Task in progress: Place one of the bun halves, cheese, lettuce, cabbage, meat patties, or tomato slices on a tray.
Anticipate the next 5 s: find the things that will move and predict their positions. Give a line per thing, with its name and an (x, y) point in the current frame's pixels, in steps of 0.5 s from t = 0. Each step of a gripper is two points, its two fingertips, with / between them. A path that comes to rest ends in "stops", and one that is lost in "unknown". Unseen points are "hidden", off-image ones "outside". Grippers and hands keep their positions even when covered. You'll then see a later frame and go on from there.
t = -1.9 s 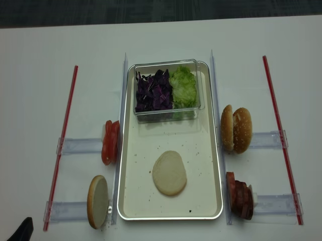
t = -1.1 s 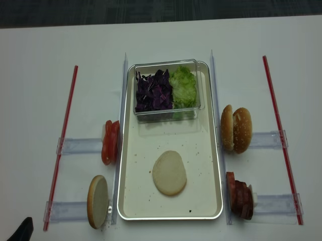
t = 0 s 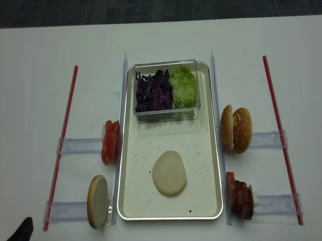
right gripper: outside outside outside outside (299, 52)/(321, 57) (273, 53)/(310, 56) (262, 48)/(300, 50) (259, 45)/(296, 46) (260, 49)/(292, 49) (232, 68)/(260, 61) (201, 69)/(228, 58)

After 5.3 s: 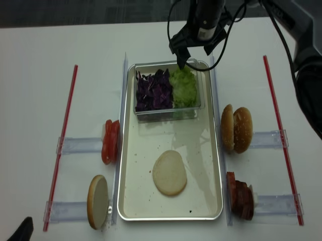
right gripper: (181, 69)/(208, 55) (176, 82)/(202, 66) (176, 85)/(201, 68) (172, 88)/(197, 70) (172, 94)/(194, 77) (173, 100)/(193, 86) (176, 100)/(190, 90) (179, 99)/(188, 92) (182, 97)/(185, 95) stops

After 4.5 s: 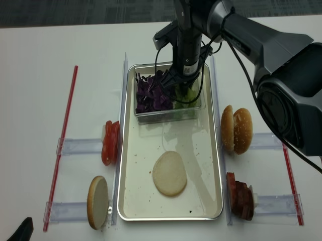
green lettuce leaf: (185, 91) (185, 91) (184, 84) (185, 76) (182, 74) (180, 71) (176, 88) (174, 109) (182, 139) (187, 161) (181, 170)
right gripper: (183, 96)/(185, 94) (183, 95)/(185, 94) (183, 83)/(186, 82) (184, 72)/(186, 70) (179, 71)/(181, 69) (174, 65)/(176, 63) (170, 83)/(173, 81) (169, 104)/(171, 102) (175, 135)/(178, 132) (179, 158)/(182, 156) (173, 168)/(175, 165)

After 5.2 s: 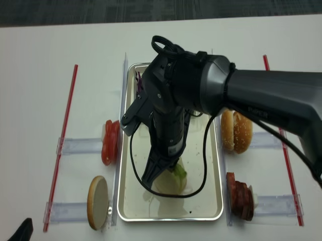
green lettuce leaf: (178, 173) (177, 179) (175, 179) (173, 179) (171, 178) stops
right gripper: (170, 172)/(173, 170) (170, 179)/(173, 176) (168, 181)/(176, 172) (166, 184)/(179, 167) (164, 188)/(181, 162) (163, 188)/(182, 158) (155, 168)/(176, 135) (150, 154)/(172, 119) (166, 130)/(188, 101) (206, 91)/(230, 74) (243, 70)/(270, 62)

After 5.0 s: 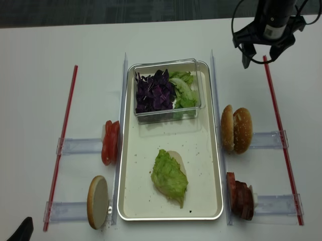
right gripper: (246, 68)/(273, 61) (265, 63)/(297, 60) (276, 48)/(308, 47) (286, 30)/(317, 31) (292, 20)/(321, 21) outside outside outside outside outside outside

